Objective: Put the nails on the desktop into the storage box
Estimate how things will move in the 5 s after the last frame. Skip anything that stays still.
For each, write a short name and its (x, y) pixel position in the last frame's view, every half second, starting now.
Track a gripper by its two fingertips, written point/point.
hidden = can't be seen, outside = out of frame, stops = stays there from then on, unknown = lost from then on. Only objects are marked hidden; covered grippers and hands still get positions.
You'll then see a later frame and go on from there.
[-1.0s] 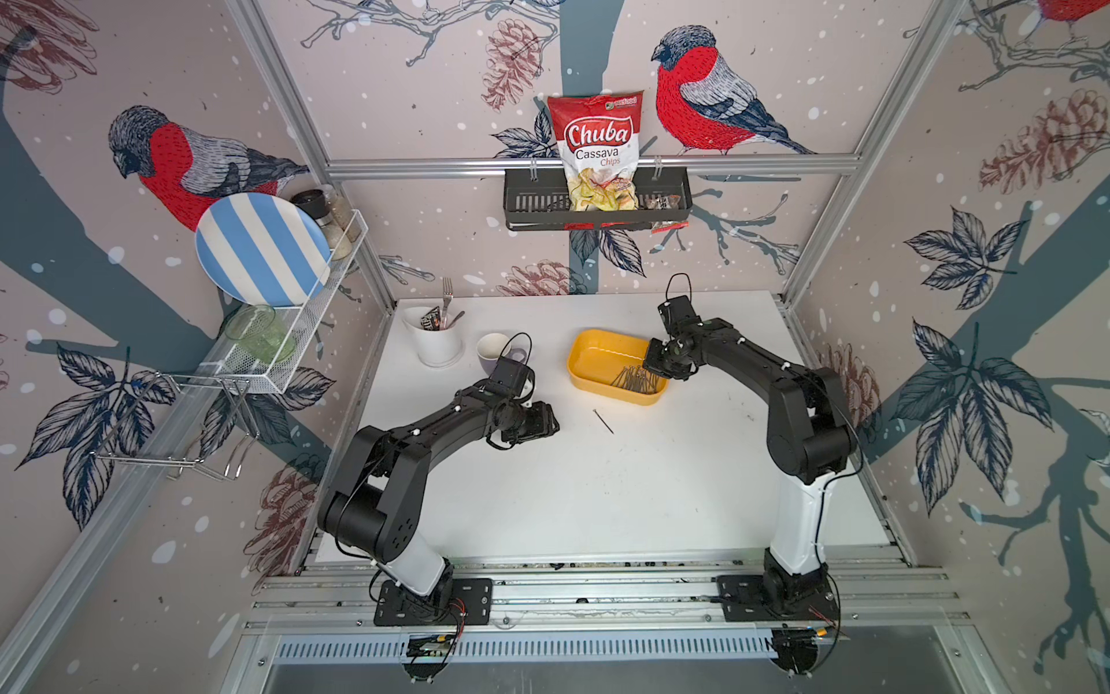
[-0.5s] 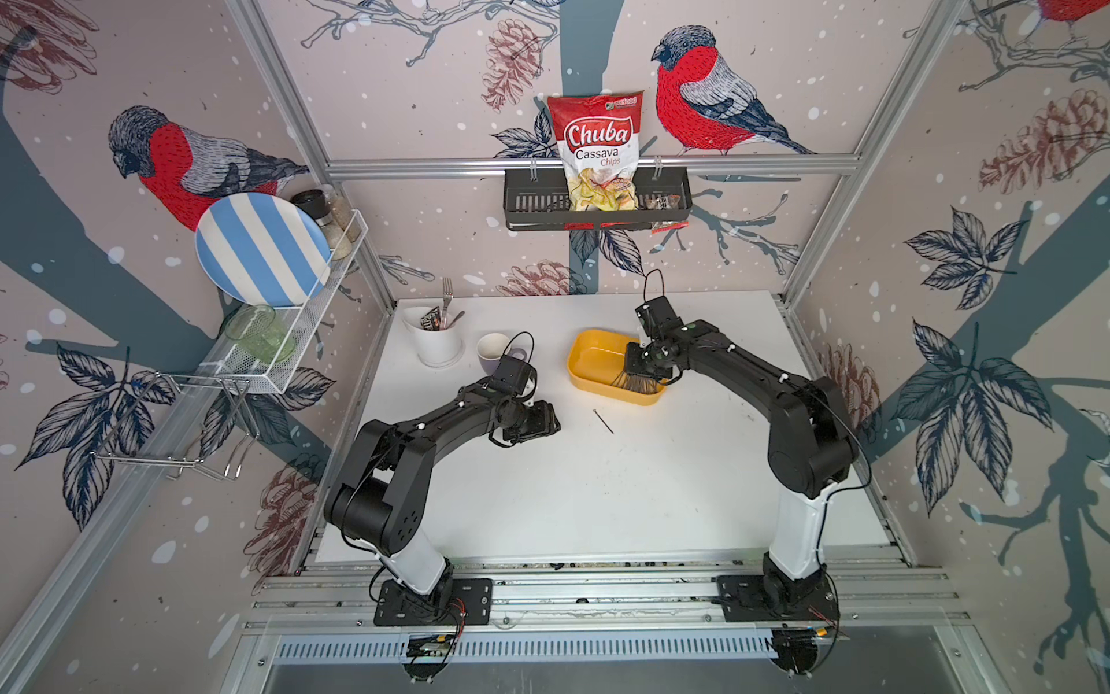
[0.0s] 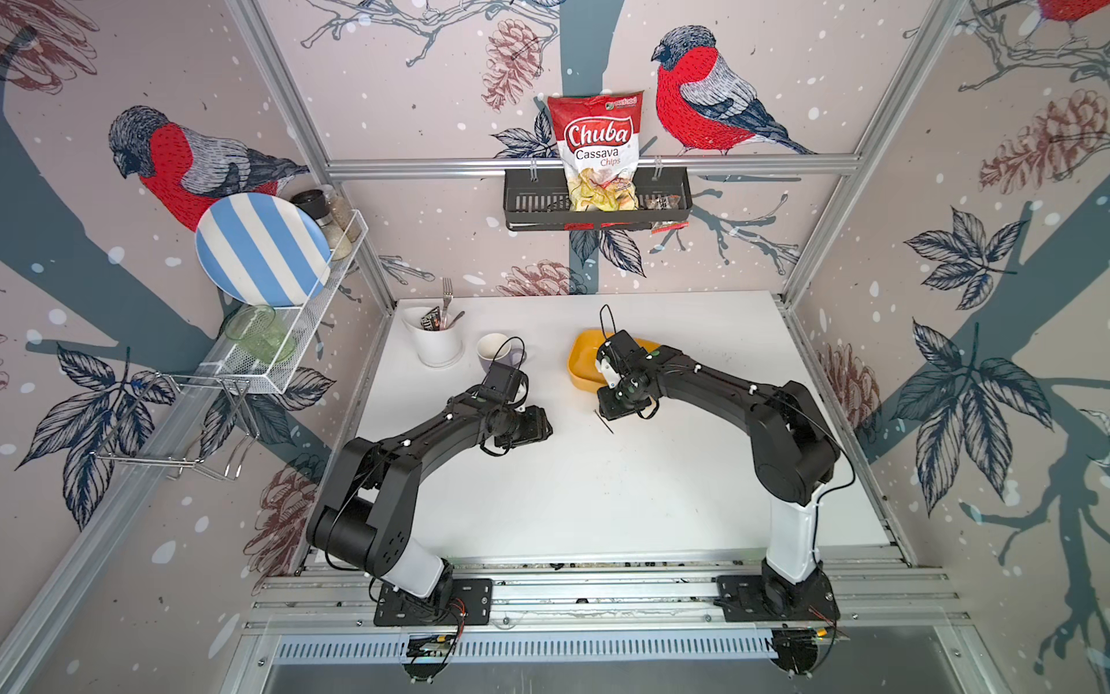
thin dark metal nail: (604, 420) (604, 420) (604, 420) (606, 416) (616, 394) (626, 373) stops
left gripper: (550, 435)/(552, 427) (545, 439)/(546, 430) (545, 439)/(546, 430) (545, 439)/(546, 430) (545, 437)/(546, 428) (545, 435)/(546, 426) (543, 435)/(544, 427) (539, 437)/(541, 429) (536, 426)/(537, 416) (518, 418)/(514, 402) (486, 413)/(468, 396)
right gripper: (600, 411)/(607, 418) (595, 420)/(604, 427) (593, 418)/(602, 427) (594, 415)/(601, 422) (607, 391)/(614, 396) (621, 367)/(626, 371) (627, 364)/(632, 367) (630, 371)/(636, 376) (633, 353)/(639, 359) (665, 341)/(670, 356) (720, 341)/(723, 368)

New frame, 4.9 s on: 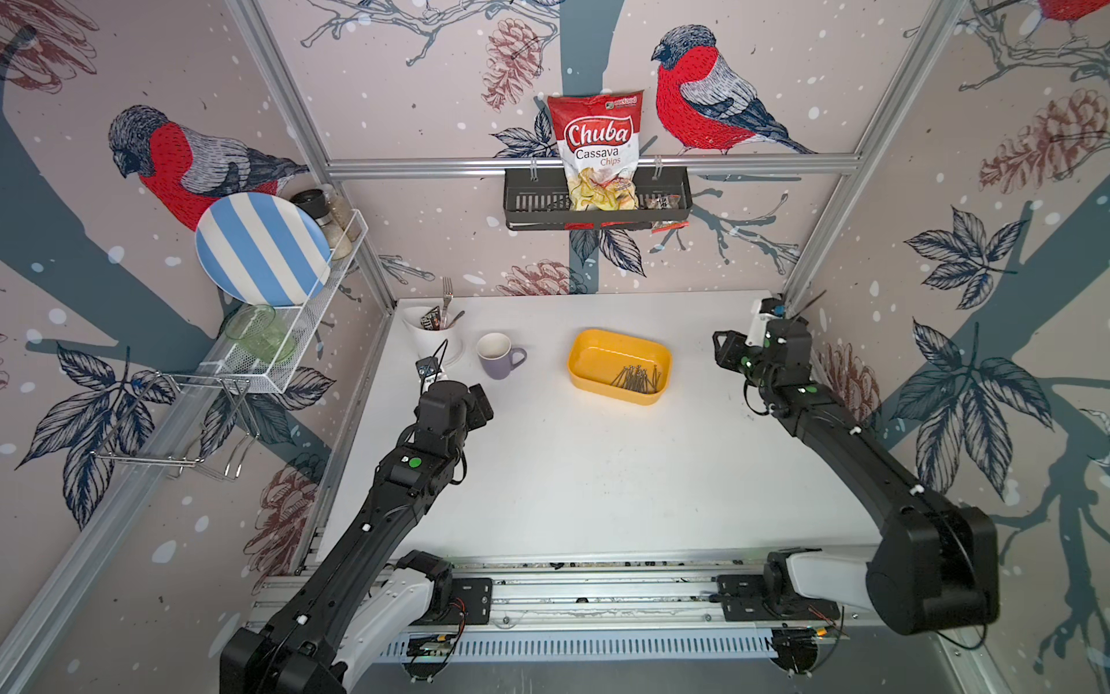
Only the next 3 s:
left gripper: (491, 413)/(479, 387) (456, 415)/(399, 451) (449, 406)/(395, 439) (456, 395)/(403, 418) (465, 391)/(409, 411) (474, 385)/(413, 404) (474, 385)/(413, 404)
right gripper: (715, 335)/(718, 361) (756, 380)/(754, 413) (740, 385)/(737, 417) (729, 384)/(726, 415) stops

